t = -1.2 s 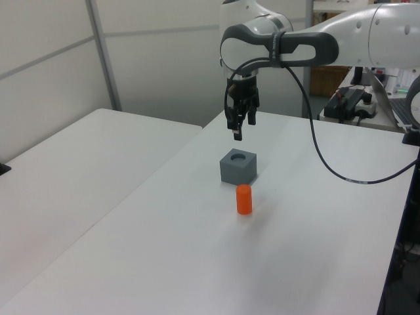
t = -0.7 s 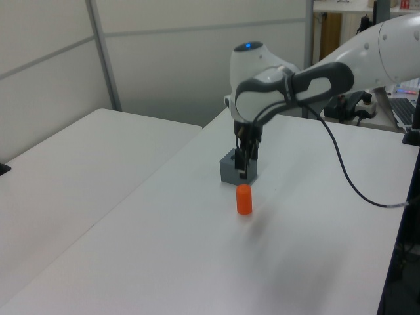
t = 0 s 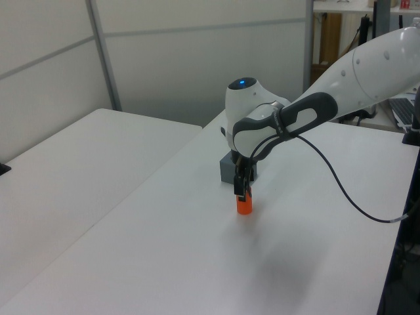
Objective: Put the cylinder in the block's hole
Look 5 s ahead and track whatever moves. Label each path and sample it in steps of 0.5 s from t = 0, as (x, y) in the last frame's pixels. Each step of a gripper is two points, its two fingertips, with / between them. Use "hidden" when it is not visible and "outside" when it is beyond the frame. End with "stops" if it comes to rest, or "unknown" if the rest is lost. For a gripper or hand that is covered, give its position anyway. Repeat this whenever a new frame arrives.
orange cylinder: (244, 199) (244, 199) (236, 172) (234, 143) (241, 147) (239, 151) stops
gripper: (250, 181)/(242, 200) (247, 189)/(242, 200) (234, 165)/(228, 174) (241, 130)/(233, 137) (247, 140)/(238, 147) (249, 134)/(236, 145) (245, 125)/(231, 137) (239, 131)/(226, 147) (239, 131)/(227, 147) (242, 133)/(230, 149) (242, 133)/(230, 149)

